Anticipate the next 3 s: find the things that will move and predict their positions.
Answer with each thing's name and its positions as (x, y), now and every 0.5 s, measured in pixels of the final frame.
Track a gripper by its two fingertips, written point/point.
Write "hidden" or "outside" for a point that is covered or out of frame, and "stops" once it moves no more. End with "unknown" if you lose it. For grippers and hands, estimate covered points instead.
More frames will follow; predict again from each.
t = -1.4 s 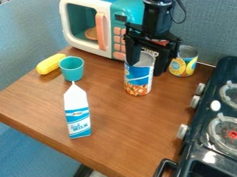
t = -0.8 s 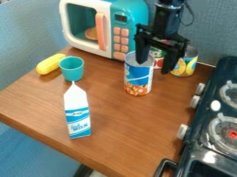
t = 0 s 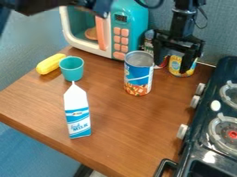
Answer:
blue and white soup can: (139, 74) (139, 74) (135, 73) (120, 68) (112, 66) (107, 66) (106, 66)
black robot gripper: (158, 65)/(183, 73) (160, 76)/(185, 85) (152, 85)/(177, 94) (132, 74)/(156, 81) (124, 73)/(148, 79) (120, 74)/(144, 80) (122, 71)/(146, 76)

